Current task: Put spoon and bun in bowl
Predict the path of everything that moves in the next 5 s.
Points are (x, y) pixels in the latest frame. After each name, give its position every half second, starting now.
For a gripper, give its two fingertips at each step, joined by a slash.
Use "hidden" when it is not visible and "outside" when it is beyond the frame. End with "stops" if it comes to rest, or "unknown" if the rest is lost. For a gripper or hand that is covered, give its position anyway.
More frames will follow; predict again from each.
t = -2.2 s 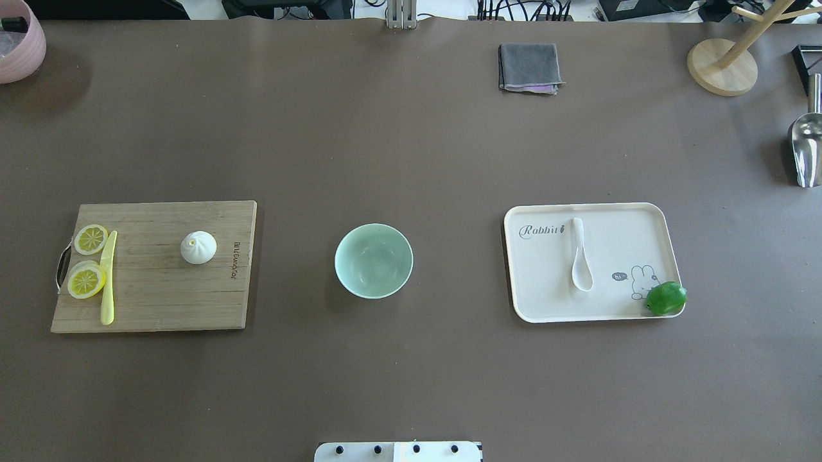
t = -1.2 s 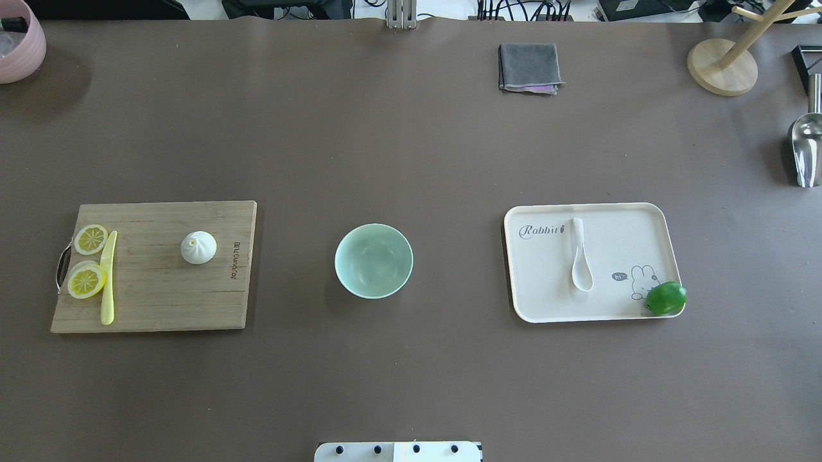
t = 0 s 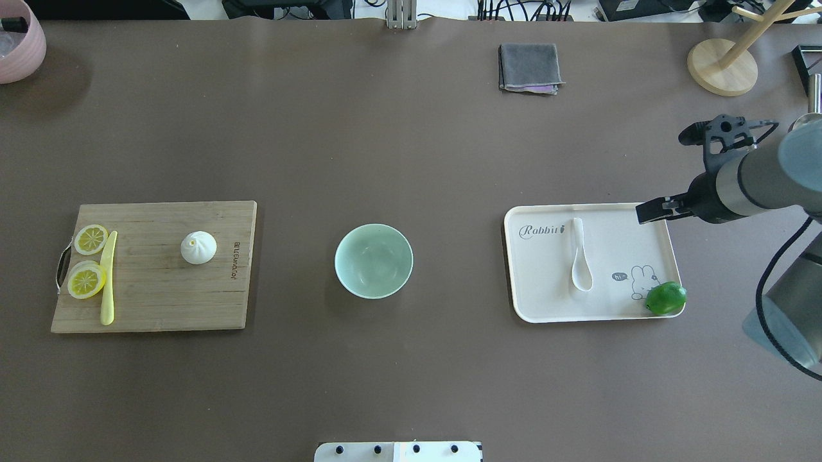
white ceramic spoon: (581, 255) (581, 255) (581, 255) (581, 255) (579, 255) (551, 246) (506, 234) hidden hidden (390, 259) (390, 259)
robot's left gripper: outside outside outside outside outside outside outside outside outside outside outside/(25, 174)
robot's right gripper: (641, 217)/(691, 210) (571, 245)/(618, 246) (564, 248)/(601, 248) (565, 251)/(596, 250) (570, 250)/(588, 249) (552, 239)/(562, 239) (485, 226)/(494, 229) (416, 234)/(424, 238) (397, 251)/(406, 255) (378, 236)/(405, 251) (410, 192)/(461, 207)

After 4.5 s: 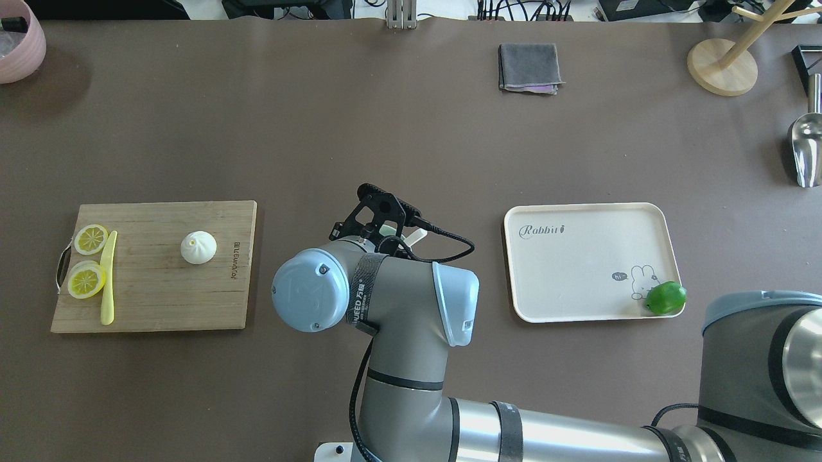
white steamed bun: (198, 248) (198, 248) (198, 248) (198, 248) (229, 245) (271, 242) (313, 238) (340, 252) (358, 269) stops
robot's left gripper: outside outside/(25, 174) (103, 198)/(140, 216) (170, 229)/(207, 247) (197, 240)/(213, 248) (241, 227)/(245, 228) (322, 237)/(326, 238) (370, 265)/(375, 266) (356, 264)/(391, 270) (307, 241)/(351, 246) (194, 173)/(239, 185)
robot's right gripper: (378, 236)/(405, 251) (410, 192)/(461, 207) (515, 145)/(570, 144) (625, 115)/(677, 103) (651, 116)/(702, 103) (666, 122)/(716, 107) (712, 131)/(760, 113) (720, 132)/(768, 114) (726, 128)/(775, 110) (799, 132)/outside outside

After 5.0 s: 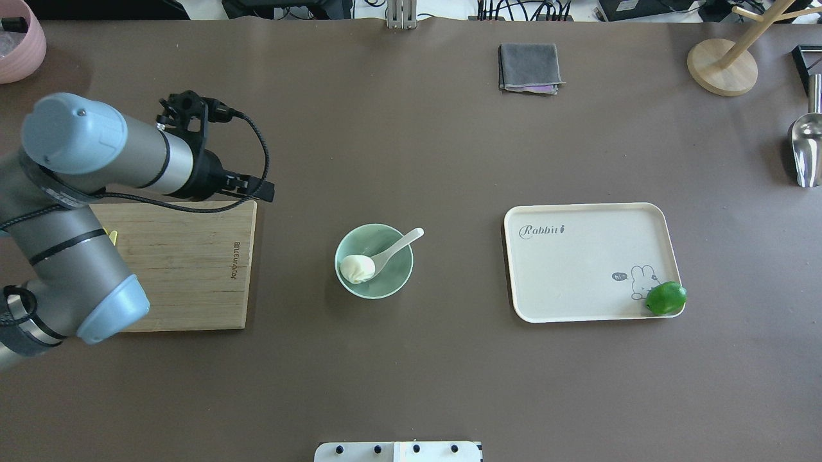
robot's left gripper: (178, 166)/(223, 179) outside/(23, 133) outside outside outside outside stops

